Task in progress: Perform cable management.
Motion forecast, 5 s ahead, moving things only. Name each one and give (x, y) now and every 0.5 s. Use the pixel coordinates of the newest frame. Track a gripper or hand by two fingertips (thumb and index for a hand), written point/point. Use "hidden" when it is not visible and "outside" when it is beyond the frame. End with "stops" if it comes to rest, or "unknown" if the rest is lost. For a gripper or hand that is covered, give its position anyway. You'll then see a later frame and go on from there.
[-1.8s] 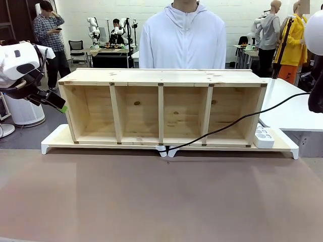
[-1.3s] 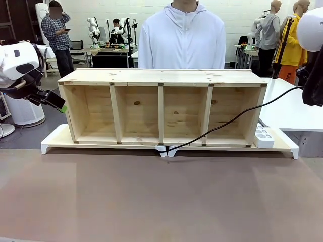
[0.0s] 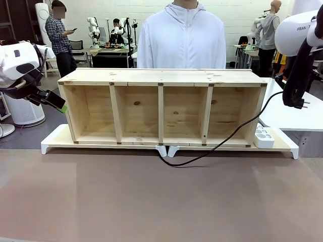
black power cable with plug: (237, 130) (236, 130) (236, 130) (236, 130) (236, 130) (237, 132) (237, 133) (239, 133) (246, 129) (256, 136) (257, 143)
human hand: outside outside outside outside (268, 101)/(273, 103) (267, 102)/(271, 104) (267, 103)/(271, 105) (283, 104)/(287, 104) (303, 103)/(309, 98) outside outside
robot's right gripper: (291, 96)/(288, 97) (292, 94)/(289, 94) (292, 93)/(289, 94) (292, 93)/(289, 94) (292, 93)/(289, 94) (293, 93)/(287, 94) (300, 91)/(281, 93) (304, 89)/(278, 91) stops

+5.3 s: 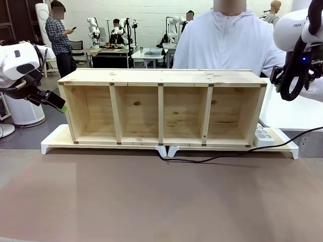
black power cable with plug: (258, 148) (270, 165) (285, 160) (288, 162) (290, 162) stops
human hand: outside outside (261, 111)/(265, 113) (258, 126)/(262, 128) (257, 126)/(261, 129) (258, 126)/(262, 128) (258, 126)/(262, 127) (258, 126)/(262, 127) (259, 123)/(263, 125) stops

